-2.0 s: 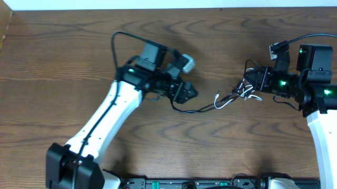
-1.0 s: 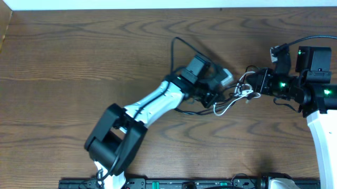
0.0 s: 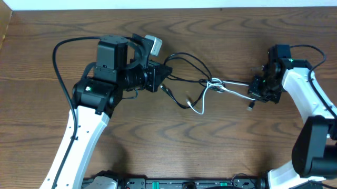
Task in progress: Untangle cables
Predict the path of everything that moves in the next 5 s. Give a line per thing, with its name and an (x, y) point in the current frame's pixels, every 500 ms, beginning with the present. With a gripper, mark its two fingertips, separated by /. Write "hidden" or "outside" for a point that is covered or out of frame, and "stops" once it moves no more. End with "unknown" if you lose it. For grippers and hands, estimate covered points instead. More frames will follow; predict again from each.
white cable: (217, 91) (204, 97) (185, 110) (188, 109) (184, 108) (185, 106) (179, 98) (179, 92) (182, 87) (193, 80) (225, 82)
long black cable: (196, 80) (185, 86) (178, 94) (177, 94) (173, 94) (174, 93) (169, 94) (171, 92) (175, 88) (173, 68) (159, 84)
short black cable: (190, 81) (181, 88) (175, 97) (174, 97) (171, 97) (172, 96) (168, 97) (170, 97) (174, 92) (170, 72) (155, 88)
robot's left gripper: (170, 68)/(171, 69) (181, 78)/(181, 78) (187, 72)/(188, 72) (189, 71)/(190, 71) (183, 68)/(184, 68) (184, 68)/(184, 68) (184, 67)/(184, 67) (184, 65)/(185, 65) (186, 58)/(186, 58) (144, 54)/(144, 54) (121, 73)/(122, 73)
robot's right gripper: (253, 97)/(254, 97) (226, 84)/(238, 86) (210, 83)/(220, 78) (194, 96)/(199, 88) (191, 90)/(191, 90) (186, 88)/(194, 77) (173, 79)/(183, 75) (166, 70)/(176, 69) (169, 71)/(176, 71) (218, 83)/(218, 83) (245, 75)/(245, 75)

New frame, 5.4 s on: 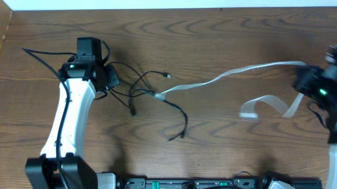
white cable: (251, 84) (293, 94) (294, 93) stops
long black cable: (148, 97) (145, 94) (148, 78) (156, 90) (166, 90) (159, 86) (152, 81) (153, 83) (157, 86) (165, 83) (186, 71)
short black cable: (143, 101) (142, 99) (147, 82) (155, 94) (166, 94) (162, 90) (157, 86) (158, 86) (161, 87) (163, 88) (167, 91)
robot's left gripper: (109, 80)/(110, 80) (125, 68)/(126, 68) (146, 55)/(147, 55) (156, 69)/(156, 69) (157, 75)/(157, 75) (144, 64)/(145, 64) (140, 63)/(140, 62) (163, 67)/(164, 67) (162, 65)/(163, 65) (164, 65)/(164, 65) (158, 76)/(159, 76)
robot's right gripper: (301, 69)/(301, 69) (305, 68)/(305, 68) (226, 68)/(240, 63) (176, 76)/(188, 68) (173, 73)/(185, 73) (230, 87)/(230, 87) (238, 73)/(240, 73) (190, 75)/(198, 69) (170, 87)/(172, 75) (157, 79)/(157, 78) (206, 67)/(206, 67)

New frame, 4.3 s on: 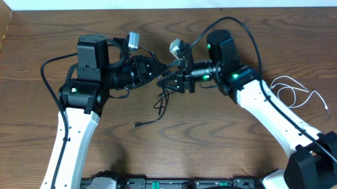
long black cable: (157, 87) (179, 75) (200, 63) (276, 67) (319, 67) (312, 62) (297, 55) (288, 48) stops
short black cable: (161, 87) (166, 90) (170, 93) (137, 97) (111, 99) (122, 94) (156, 82) (171, 77) (168, 83) (213, 79) (311, 61)
robot's left gripper: (165, 67)/(165, 67) (162, 74)/(162, 74) (150, 79)/(151, 79) (106, 80)/(107, 79) (78, 81)/(79, 80) (133, 68)/(134, 68) (164, 54)/(165, 54) (166, 42)/(167, 41) (177, 49)/(177, 48) (171, 60)/(182, 48) (160, 72)/(176, 61)
robot's right gripper: (158, 83)/(160, 75) (190, 70)/(190, 70) (228, 61)/(228, 61) (324, 61)/(324, 61) outside (325, 40)/outside (260, 47)/(272, 51) (193, 74)/(202, 61) (159, 70)/(164, 66) (206, 43)/(206, 43) outside

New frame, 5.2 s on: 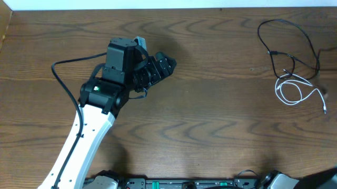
short black cable: (325, 68) (328, 87) (328, 76) (325, 73) stops
robot's left gripper: (159, 72)/(176, 63) (160, 75)/(178, 68) (149, 77)/(173, 76) (148, 77)/(172, 75) (148, 77)/(172, 75) (148, 77)/(172, 75) (148, 77)/(172, 75) (148, 77)/(172, 75) (148, 77)/(172, 75) (139, 77)/(165, 75) (106, 73)/(135, 73)
robot's right gripper: outside outside (283, 37)/(299, 54) (238, 86)/(266, 87) (261, 96)/(296, 98) (262, 84)/(295, 85) (251, 104)/(278, 104) stops

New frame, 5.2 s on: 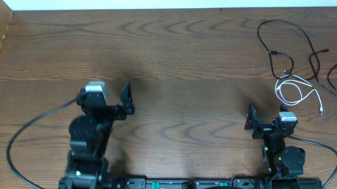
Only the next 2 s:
robot's left gripper: (100, 81)/(129, 83) (100, 100)/(128, 104) (99, 105)/(127, 108) stops

